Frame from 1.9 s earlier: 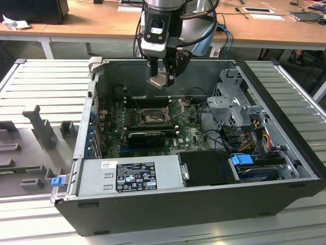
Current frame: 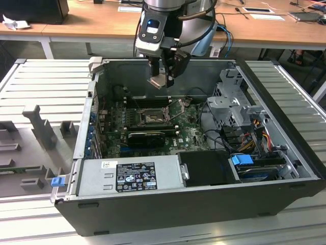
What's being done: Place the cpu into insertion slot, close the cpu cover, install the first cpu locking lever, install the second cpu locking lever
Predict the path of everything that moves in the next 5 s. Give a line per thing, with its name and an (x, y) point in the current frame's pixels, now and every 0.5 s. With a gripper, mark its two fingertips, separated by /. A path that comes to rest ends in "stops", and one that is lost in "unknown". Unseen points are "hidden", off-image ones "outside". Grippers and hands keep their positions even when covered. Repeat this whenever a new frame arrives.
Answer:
gripper: (168, 87)/(156, 78) (168, 87)/(157, 78) (168, 87)/(157, 78) (168, 88)/(158, 78) (168, 88)/(158, 78) (167, 89)/(159, 79) (167, 90)/(160, 80) (167, 91)/(160, 80) (167, 91)/(160, 81) stops

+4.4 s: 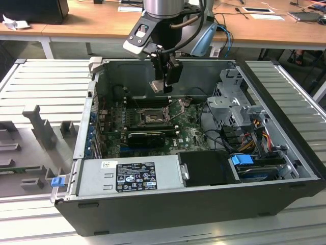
silver cpu chip: (160, 86) (160, 87) (160, 88) (160, 89) (160, 91) (160, 93) (160, 95) (160, 97) (160, 98) stops
gripper: (167, 93)/(160, 82) (167, 94)/(160, 83) (167, 94)/(160, 84) (166, 95)/(161, 85) (165, 97)/(162, 86) (164, 98)/(163, 87) (164, 100)/(163, 89) (163, 103)/(162, 92) (163, 106)/(161, 95) stops

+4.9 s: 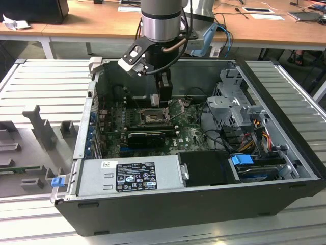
silver cpu chip: (159, 100) (159, 101) (159, 103) (158, 104) (158, 104) (158, 104) (158, 105) (158, 106) (157, 108) (156, 110) (155, 112)
gripper: (163, 107)/(161, 96) (163, 108)/(161, 97) (163, 109)/(161, 98) (162, 112)/(160, 101) (162, 113)/(160, 102) (162, 113)/(160, 102) (162, 112)/(160, 102) (161, 114)/(159, 103) (159, 116)/(157, 105) (157, 118)/(155, 107) (156, 120)/(155, 109)

